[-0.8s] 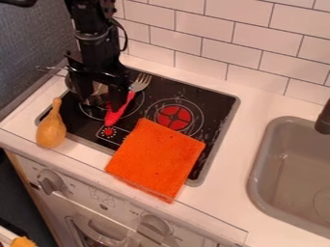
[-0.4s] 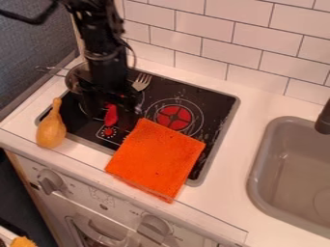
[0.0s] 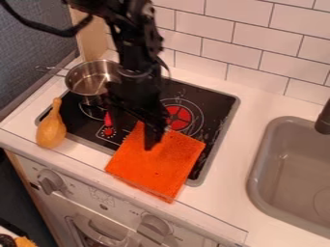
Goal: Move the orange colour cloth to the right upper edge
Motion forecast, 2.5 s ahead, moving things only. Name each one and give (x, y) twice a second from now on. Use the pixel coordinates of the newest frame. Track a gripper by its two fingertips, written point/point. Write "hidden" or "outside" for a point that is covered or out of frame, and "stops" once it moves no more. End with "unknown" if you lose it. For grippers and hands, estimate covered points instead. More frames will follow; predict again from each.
orange cloth: (156, 159) (156, 159) (164, 146) (183, 117) (199, 100) (200, 102)
black robot gripper: (117, 131)/(149, 150) (132, 141)/(164, 159) (150, 136)/(182, 151) (170, 109)/(201, 119) (186, 92)/(217, 102) (187, 86)/(219, 95)

